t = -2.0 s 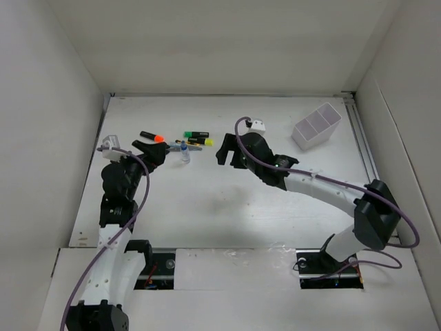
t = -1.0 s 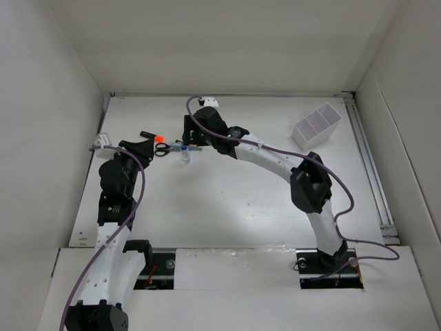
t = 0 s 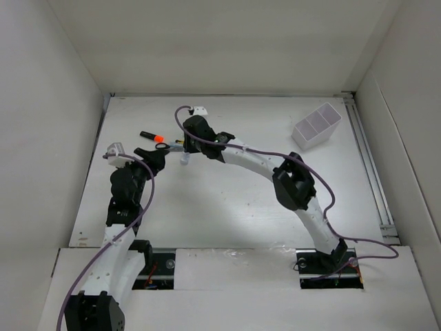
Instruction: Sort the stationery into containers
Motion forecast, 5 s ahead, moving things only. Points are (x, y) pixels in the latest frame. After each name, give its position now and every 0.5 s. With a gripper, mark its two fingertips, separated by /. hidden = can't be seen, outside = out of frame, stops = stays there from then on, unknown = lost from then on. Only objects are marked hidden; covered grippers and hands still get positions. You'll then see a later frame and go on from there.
small clear bottle with blue cap: (186, 154) (281, 93) hidden hidden hidden (324, 116) stops
left gripper: (135, 150)/(168, 151) (145, 148)/(176, 152) (151, 148)/(182, 153) (152, 148)/(183, 154) (150, 148)/(181, 153) (144, 147)/(168, 152) (146, 141)/(163, 148) (149, 138)/(164, 126) (149, 142)/(164, 128) (150, 141)/(162, 129) (149, 141)/(159, 130)
right gripper: (185, 152)/(192, 152) (279, 92)/(284, 98) (330, 103)/(335, 108) (326, 105)/(332, 111) (315, 93)/(321, 109) (272, 113)/(284, 123) (257, 140)/(269, 147) (253, 136)/(267, 146) (252, 137)/(268, 147) stops

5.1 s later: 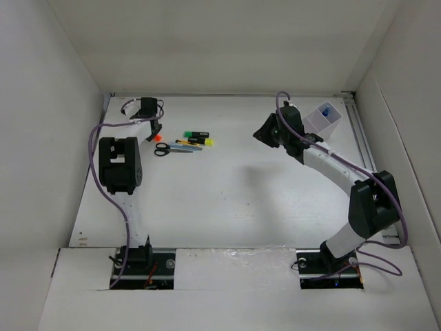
black highlighter with orange cap: (151, 133) (167, 123) (197, 147) (216, 149) (220, 152) (221, 151) (243, 140) (288, 119) (318, 117) hidden hidden
left gripper: (149, 141)/(158, 130) (165, 127)/(170, 122) (195, 149)/(199, 146) (214, 154)/(217, 150) (218, 156)/(220, 152) (218, 156)/(221, 151) (219, 154)/(223, 149) (221, 150)/(223, 146) (219, 153)/(221, 151) (216, 154)/(218, 152) (210, 155)/(212, 151)
right gripper: (253, 136)/(271, 146) (242, 135)/(258, 143) (229, 133)/(244, 140) (216, 133)/(231, 139) (218, 137)/(226, 139) (220, 136)/(228, 139) (245, 126)/(252, 131) (295, 109)/(300, 117) (313, 115)/(317, 123) (303, 116)/(310, 125) (297, 116)/(305, 126)

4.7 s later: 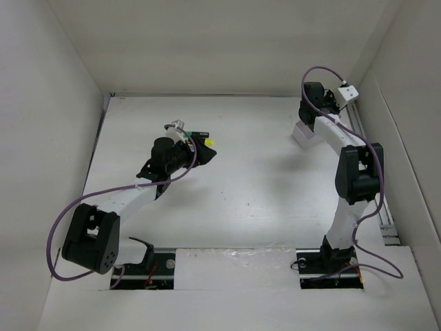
black highlighter with green cap: (196, 134) (196, 134) (196, 134) (196, 134) (196, 134) (197, 134) (199, 132) (203, 131) (208, 132) (210, 133) (214, 134)
left gripper: (214, 154)/(216, 152) (206, 156)/(210, 150) (193, 147)/(200, 141) (187, 142)/(196, 134) (185, 140)/(195, 131) (185, 137)/(195, 128) (187, 132)/(196, 123) (192, 128)/(203, 119) (198, 130)/(210, 122) (201, 133)/(214, 125) (205, 131)/(219, 122)
right gripper: (300, 115)/(308, 125) (294, 117)/(303, 126) (278, 135)/(287, 144) (271, 144)/(282, 155) (266, 147)/(279, 160) (262, 147)/(277, 161) (260, 148)/(276, 161) stops

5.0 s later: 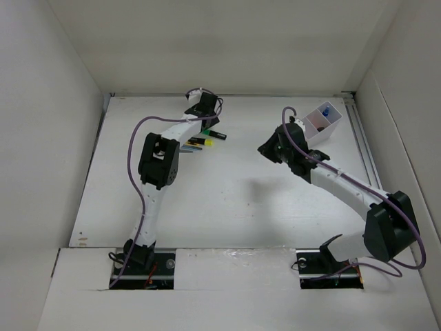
black highlighter with green cap: (214, 134) (215, 134) (215, 134) (215, 134) (215, 134) (215, 134) (215, 134) (230, 135) (232, 137) (220, 148) (214, 155)
left gripper: (205, 130)/(219, 121) (196, 130)/(212, 120) (187, 131)/(204, 130) (177, 131)/(199, 143) (175, 130)/(199, 142) (174, 130)/(199, 141) (174, 129)/(198, 142) (179, 131)/(201, 143) (191, 135)/(212, 150) (202, 140)/(218, 152) (203, 140)/(216, 151)
right gripper: (258, 150)/(275, 163) (247, 153)/(262, 161) (229, 145)/(242, 149) (211, 136)/(223, 136) (209, 138)/(222, 137) (209, 141)/(221, 137) (212, 141)/(221, 140) (228, 140)/(234, 140) (230, 141)/(236, 143) (219, 152)/(225, 155) (213, 159)/(219, 162)

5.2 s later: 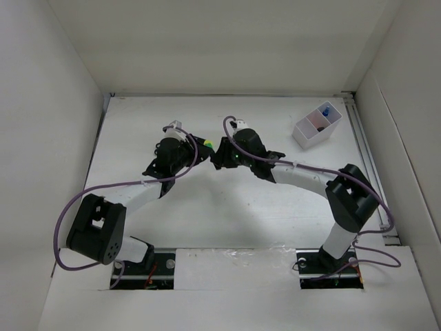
black highlighter with green cap: (214, 156) (210, 157) (213, 159) (217, 162) (222, 165) (223, 166) (222, 165) (226, 161) (280, 127) (314, 115) hidden
left gripper: (202, 139)/(214, 151) (203, 141)/(213, 150) (209, 145)/(216, 152) (216, 151)/(222, 155) (222, 155)/(228, 159) (223, 156)/(228, 160) (220, 150)/(229, 159) (213, 139)/(232, 157) (209, 140)/(232, 156) (201, 138)/(225, 152) (196, 136)/(217, 150)
right gripper: (212, 160)/(218, 163) (209, 161)/(215, 165) (216, 155)/(225, 161) (226, 146)/(239, 154) (220, 151)/(233, 156) (219, 151)/(230, 156) (221, 151)/(228, 155) (225, 148)/(233, 153) (285, 117)/(291, 125) (315, 112)/(320, 121) (306, 117)/(314, 129)

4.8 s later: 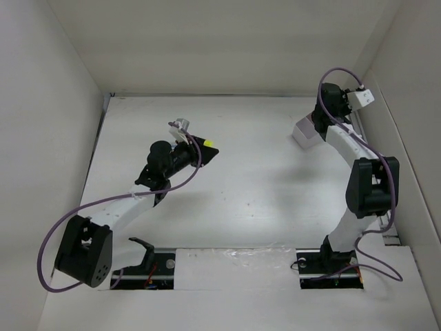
black highlighter with yellow cap: (201, 141) (201, 141) (201, 141) (201, 141) (201, 141) (201, 141) (203, 139) (208, 139) (210, 139) (216, 141) (226, 150)
left gripper: (197, 137)/(219, 150) (195, 135)/(214, 149) (194, 139)/(210, 143) (192, 142)/(206, 136) (193, 143)/(205, 136) (195, 142)/(206, 135) (198, 141)/(210, 134) (203, 139)/(216, 134) (205, 139)/(218, 135) (211, 141)/(222, 138) (222, 149)/(230, 145)
right gripper: (312, 116)/(318, 127) (299, 119)/(307, 132) (289, 131)/(298, 144) (280, 142)/(289, 157) (276, 142)/(290, 160) (273, 142)/(290, 162) (272, 142)/(289, 163) (270, 141)/(287, 160) (270, 139)/(284, 154) (269, 138)/(283, 152) (266, 141)/(280, 155)

